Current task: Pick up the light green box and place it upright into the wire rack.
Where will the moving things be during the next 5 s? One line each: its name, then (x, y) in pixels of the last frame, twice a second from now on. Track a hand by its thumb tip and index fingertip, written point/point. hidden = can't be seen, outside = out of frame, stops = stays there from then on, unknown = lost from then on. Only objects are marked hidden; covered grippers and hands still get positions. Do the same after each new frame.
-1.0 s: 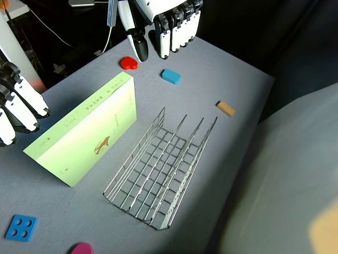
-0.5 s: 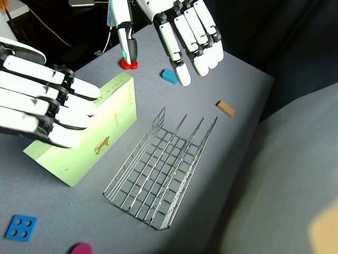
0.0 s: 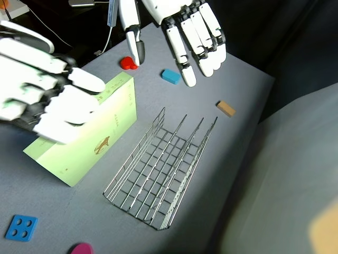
light green box: (86, 129) (86, 129) (86, 129) (86, 129) (86, 129) (86, 129) (79, 126) (72, 125) (88, 113) (117, 115) (131, 122)
left robot hand: (52, 49)/(105, 87) (68, 71)/(127, 88) (76, 91)/(132, 99) (81, 99)/(136, 103) (81, 104)/(136, 108) (82, 106)/(126, 109) (79, 104)/(113, 108) (73, 99)/(105, 102) (84, 77)/(124, 76) (115, 76)/(157, 76) (130, 86)/(169, 87)
right robot hand: (139, 65)/(192, 85) (155, 63)/(206, 81) (161, 61)/(211, 77) (162, 60)/(212, 76) (162, 60)/(211, 77) (163, 59)/(213, 75) (165, 58)/(213, 74) (167, 58)/(214, 73) stops

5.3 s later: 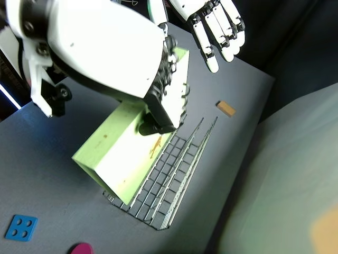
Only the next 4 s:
light green box: (137, 126) (140, 134) (143, 143) (146, 151) (146, 152) stops
left robot hand: (135, 93)/(172, 94) (138, 104)/(172, 106) (141, 115)/(171, 117) (144, 126)/(171, 129) (141, 127)/(174, 130) (138, 124)/(181, 129) (129, 111)/(190, 122) (67, 88)/(134, 112) (30, 113)/(70, 123)
right robot hand: (167, 57)/(215, 72) (167, 57)/(214, 72) (166, 58)/(212, 73) (165, 58)/(211, 73) (165, 58)/(211, 73) (165, 58)/(211, 73) (163, 57)/(210, 73) (143, 62)/(191, 82) (144, 59)/(168, 66)

